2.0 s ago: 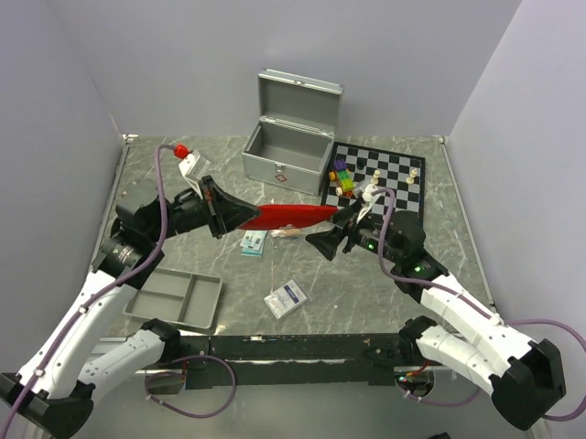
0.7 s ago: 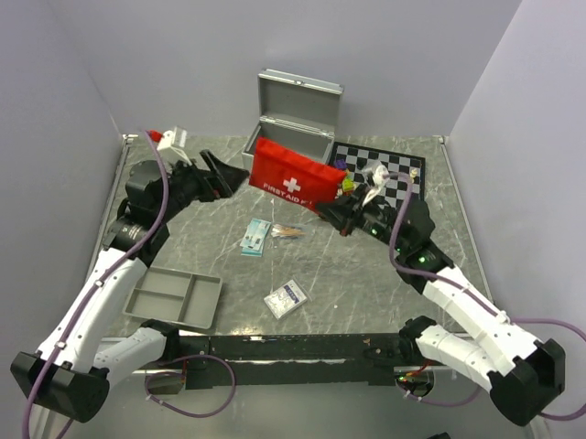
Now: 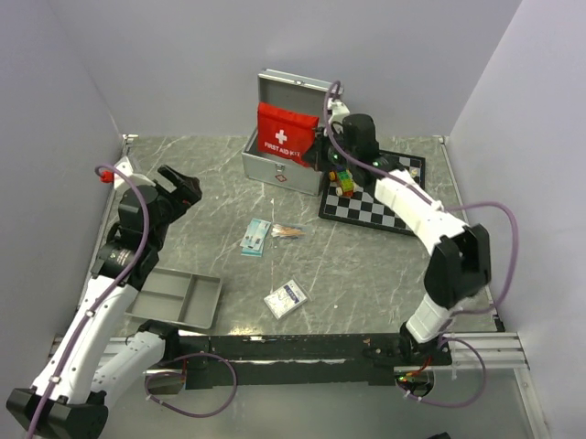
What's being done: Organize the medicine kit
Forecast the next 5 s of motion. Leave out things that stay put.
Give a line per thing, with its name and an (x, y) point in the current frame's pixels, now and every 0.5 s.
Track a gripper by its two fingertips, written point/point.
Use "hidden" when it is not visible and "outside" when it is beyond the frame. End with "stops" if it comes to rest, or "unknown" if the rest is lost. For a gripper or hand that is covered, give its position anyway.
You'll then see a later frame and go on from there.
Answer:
red first aid pouch: (287, 134) (285, 124) (287, 153) (287, 157) (287, 157) (286, 160) (284, 162) (282, 168) (279, 184) stops
silver metal case: (291, 135) (291, 135) (291, 135) (291, 135) (291, 135) (291, 138) (290, 141) (288, 147) (284, 159) stops
robot's left gripper: (170, 198)/(195, 179) (174, 206)/(199, 187) (176, 207)/(201, 189) (182, 208)/(207, 191) (193, 226)/(217, 211) (194, 233)/(217, 219) (194, 235)/(218, 220) (195, 235)/(218, 221) (190, 244)/(214, 227) (177, 271)/(200, 250) (193, 281)/(211, 269)
robot's right gripper: (303, 156)/(303, 156) (300, 144)/(300, 144) (289, 148)/(311, 145) (283, 174)/(305, 169) (281, 187)/(305, 179) (280, 161)/(303, 151) (269, 176)/(287, 166) (260, 191)/(271, 181) (269, 217)/(285, 202) (261, 226)/(278, 208) (278, 248)/(294, 230)

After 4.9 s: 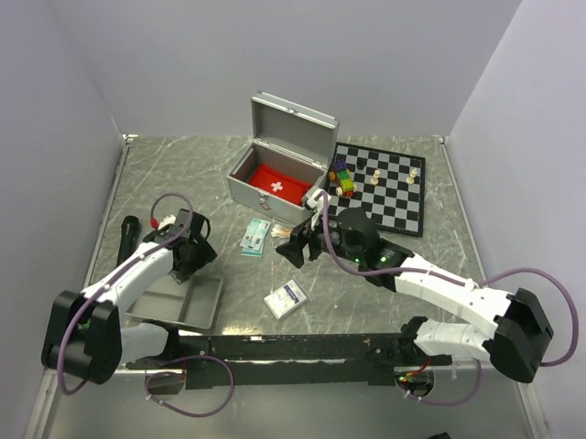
grey divided tray: (175, 297) (198, 284) (219, 273) (230, 268) stops
white gauze packet: (286, 299) (286, 299) (286, 299) (286, 299) (280, 286) (272, 268) (256, 280) (244, 282) stops
robot's left gripper: (188, 277)/(209, 262) (219, 269)/(222, 267) (246, 255)/(249, 252) (242, 250)/(260, 230) (212, 244)/(228, 222) (194, 246)/(211, 225) (185, 249)/(201, 227) (182, 254)/(198, 232) stops
robot's right gripper: (276, 248)/(292, 230) (283, 248)/(300, 230) (289, 266)/(309, 250) (290, 294)/(307, 280) (298, 292)/(298, 292) (290, 262)/(290, 262) (267, 269)/(267, 269) (256, 268)/(257, 268) (257, 273)/(257, 273) (254, 280)/(254, 280) (260, 247)/(274, 235)

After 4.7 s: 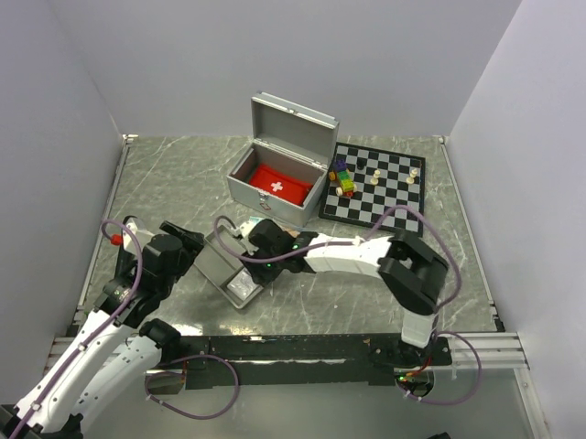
bag of cotton swabs: (287, 233) (288, 233) (289, 232) (289, 231) (251, 236) (226, 247) stops
robot's left gripper: (184, 257)/(200, 235) (183, 254)/(199, 232) (185, 254)/(202, 233) (185, 255)/(202, 234) (185, 255)/(201, 234) (172, 263)/(187, 239) stops
robot's right gripper: (255, 280)/(262, 272) (296, 229)/(314, 222) (296, 239)/(316, 233) (303, 236)/(304, 236) (264, 243)/(264, 243) (244, 247)/(246, 246) (244, 252)/(259, 240) (235, 245)/(239, 239) (259, 233)/(274, 224) (257, 233)/(271, 227) (268, 230)/(268, 230)

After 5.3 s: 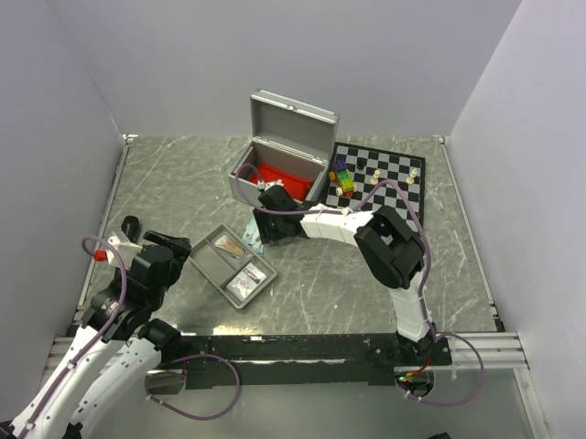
teal and white packet: (254, 233) (254, 233) (254, 234) (250, 241) (223, 252) (205, 263) (200, 270) (200, 269) (206, 265) (217, 263) (217, 263)
robot's left gripper: (171, 264)/(185, 239) (172, 264)/(186, 240) (172, 264)/(186, 239) (171, 263)/(185, 239) (155, 259)/(165, 235) (148, 261)/(157, 237) (149, 262)/(159, 237) (149, 262)/(159, 237) (151, 261)/(162, 236) (155, 261)/(166, 236) (159, 259)/(170, 235)
robot's right gripper: (262, 239)/(276, 234) (249, 238)/(265, 231) (261, 234)/(261, 234) (274, 237)/(274, 237) (228, 265)/(228, 265) (208, 267)/(209, 261) (212, 270)/(218, 256) (199, 274)/(204, 263) (209, 267)/(213, 262) (225, 256)/(232, 249) (263, 237)/(273, 232)

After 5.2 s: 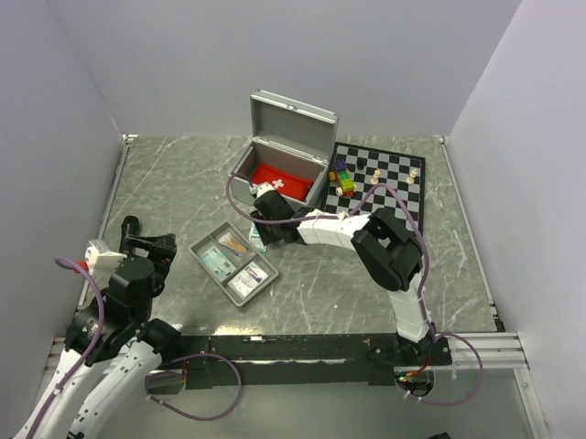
teal and white packet: (258, 239) (259, 239) (261, 240) (263, 240) (270, 243) (271, 244) (271, 243) (272, 243) (273, 243) (277, 242) (263, 240)
robot's right gripper: (263, 236)/(273, 231) (261, 236)/(273, 229) (254, 236)/(262, 231) (263, 233)/(263, 233) (284, 239)/(285, 239) (275, 248)/(292, 238) (279, 241)/(281, 240) (278, 244)/(292, 236) (274, 247)/(286, 240) (284, 244)/(284, 244) (277, 236)/(277, 236)

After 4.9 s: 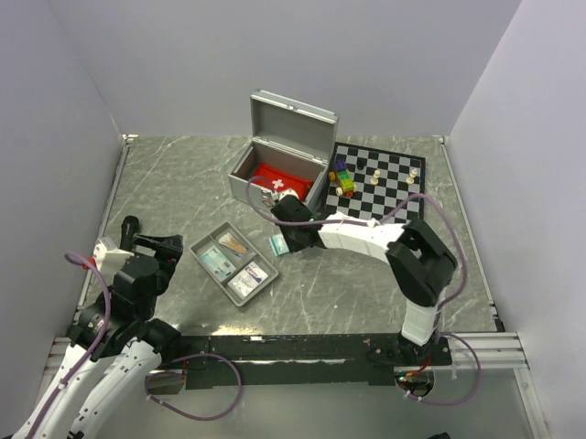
white gauze packet: (248, 280) (248, 280) (248, 280) (248, 280) (248, 280) (248, 280) (248, 280) (248, 280) (248, 279) (250, 276) (255, 260)
teal and white packet: (286, 242) (224, 238) (220, 245) (216, 251) (214, 258) (216, 261) (218, 263) stops
robot's left gripper: (166, 260)/(178, 236) (158, 264)/(168, 238) (147, 271)/(154, 243) (146, 275)/(152, 247) (152, 274)/(159, 247) (172, 257)/(184, 233) (229, 249)/(249, 244) (238, 261)/(258, 261) (229, 266)/(246, 267) (235, 269)/(239, 269) (239, 264)/(239, 264)
robot's right gripper: (295, 245)/(295, 245) (235, 241)/(235, 241) (228, 250)/(228, 250) (222, 262)/(222, 262) (217, 264)/(229, 262) (256, 263)/(267, 259) (297, 263)/(308, 259) (305, 260)/(315, 256) (305, 260)/(315, 256) (307, 262)/(317, 259) (310, 263)/(320, 260)

